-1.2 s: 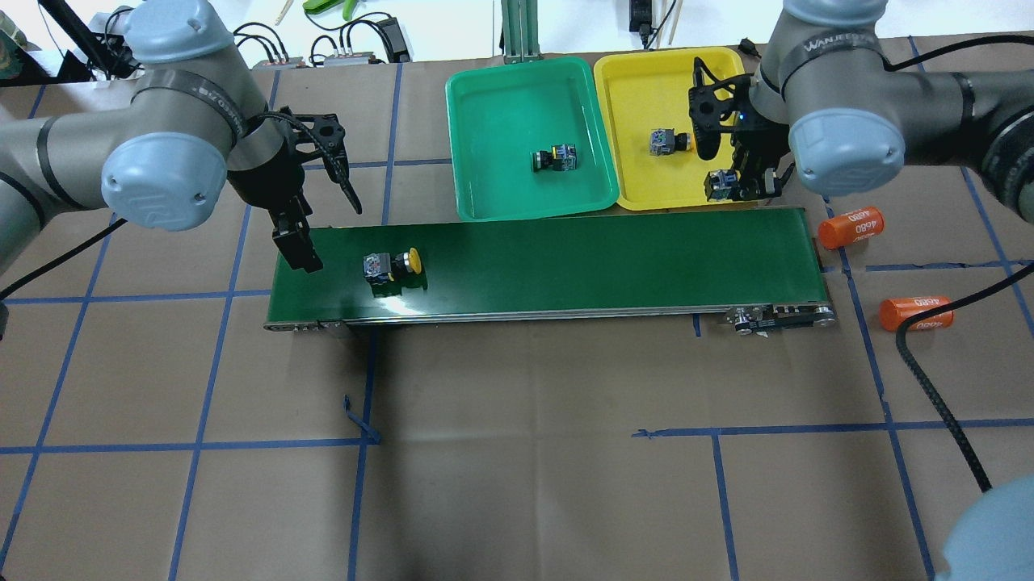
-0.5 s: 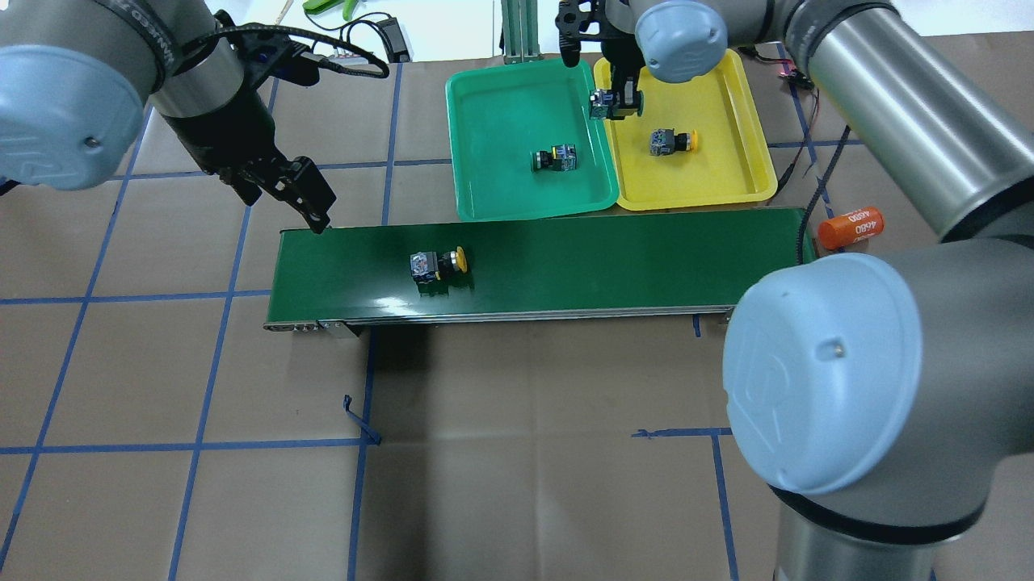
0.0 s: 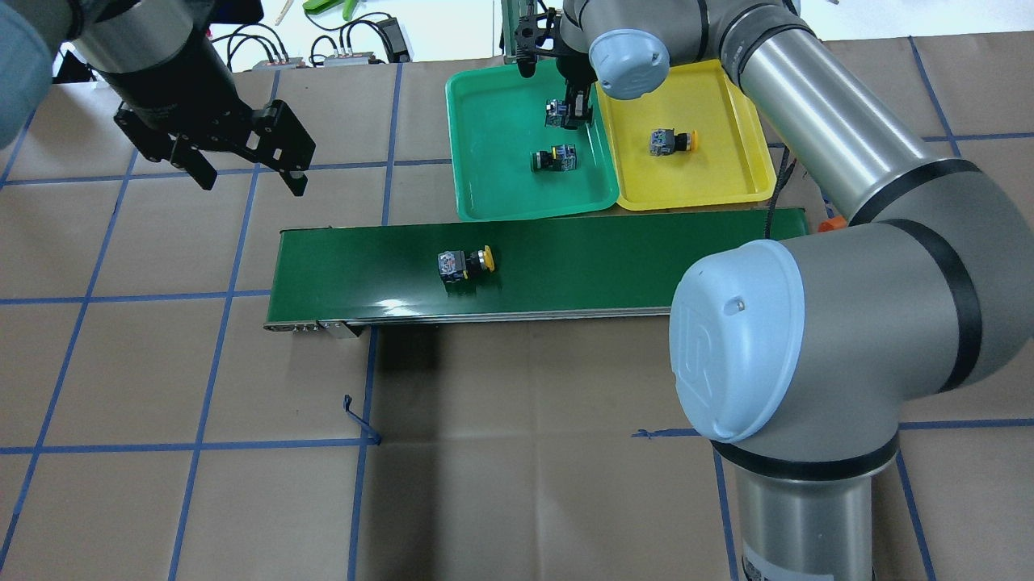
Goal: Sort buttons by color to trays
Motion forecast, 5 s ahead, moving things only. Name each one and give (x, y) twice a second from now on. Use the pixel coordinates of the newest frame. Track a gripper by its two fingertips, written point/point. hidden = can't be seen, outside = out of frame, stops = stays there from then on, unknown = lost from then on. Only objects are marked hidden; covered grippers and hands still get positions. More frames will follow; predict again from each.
green-capped push button: (565, 113) (544, 124) stops
yellow-capped push button: (465, 263) (505, 262) (536, 260) (564, 260) (600, 258) (637, 257) (670, 252) (697, 226) (721, 165) (711, 112) (701, 127)
robot's right gripper: (569, 125)/(570, 109) (553, 121)/(554, 85) (598, 125)/(594, 79) (638, 193)/(630, 144) (647, 237)/(640, 187) (647, 273)/(640, 222) (682, 268)/(676, 231) (720, 248)/(716, 230) (749, 183)/(746, 163) (732, 113)/(730, 96) (715, 143)/(712, 128)

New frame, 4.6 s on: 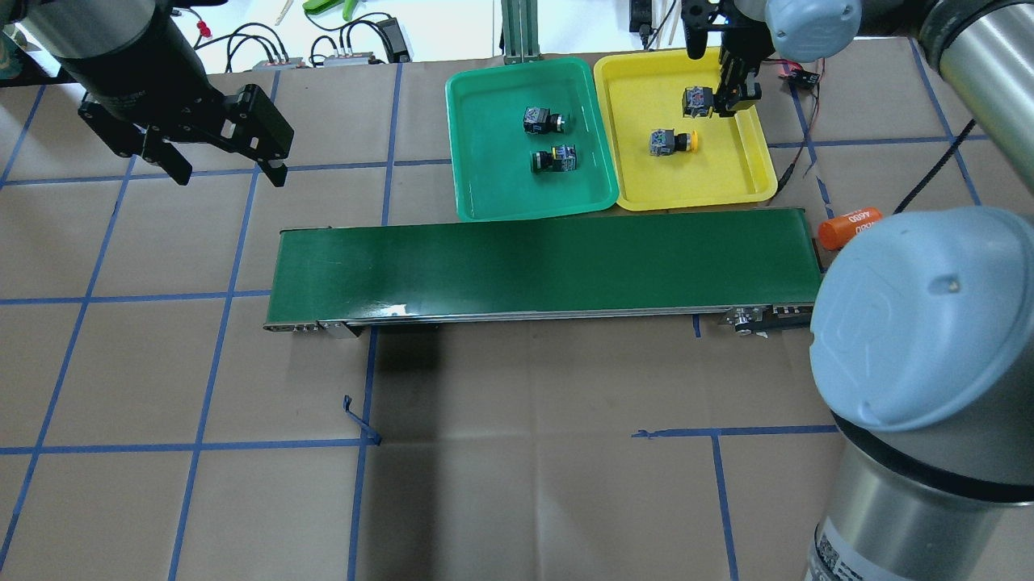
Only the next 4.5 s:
yellow-capped push button: (708, 102) (700, 133) (692, 164) stops
robot's right gripper: (729, 110)/(726, 93) (712, 153)/(710, 139) (712, 157)/(707, 127) (727, 111)/(734, 62) (738, 91)/(776, 49) (732, 93)/(809, 82) (706, 184)/(792, 191) (710, 176)/(799, 185) (711, 148)/(800, 156) (710, 150)/(800, 159)

